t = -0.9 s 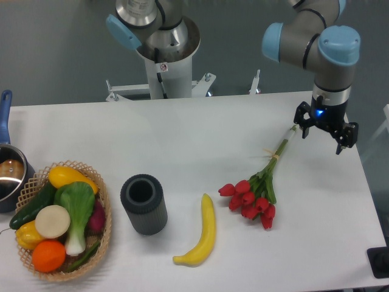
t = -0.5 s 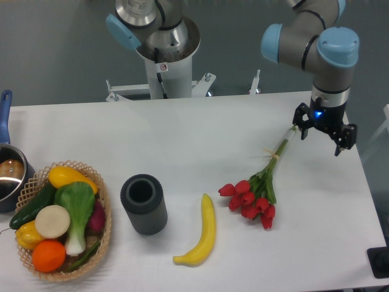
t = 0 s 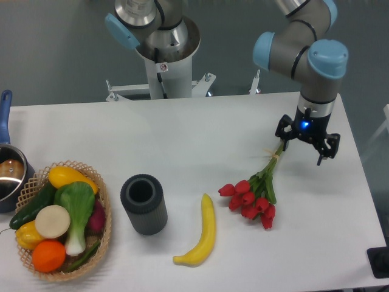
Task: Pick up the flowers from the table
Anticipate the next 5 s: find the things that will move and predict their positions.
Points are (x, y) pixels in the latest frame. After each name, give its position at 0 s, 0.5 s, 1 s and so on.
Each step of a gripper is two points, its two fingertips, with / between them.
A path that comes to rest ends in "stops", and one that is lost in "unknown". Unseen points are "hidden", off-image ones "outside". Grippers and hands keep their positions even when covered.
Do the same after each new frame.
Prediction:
red tulip bouquet: (257, 190) (257, 190) (257, 190) (257, 190) (256, 189) (254, 187) (252, 186) (253, 184) (255, 170) (249, 143) (235, 113)
gripper: (317, 162)/(286, 150) (296, 175)/(266, 161) (287, 177)/(259, 161) (275, 182)/(249, 166) (273, 183)/(249, 167) (268, 180)/(252, 170) (265, 177)/(254, 170) (265, 176)/(256, 170) (271, 159)/(260, 153) (268, 141)/(253, 136) (246, 134)/(230, 127)

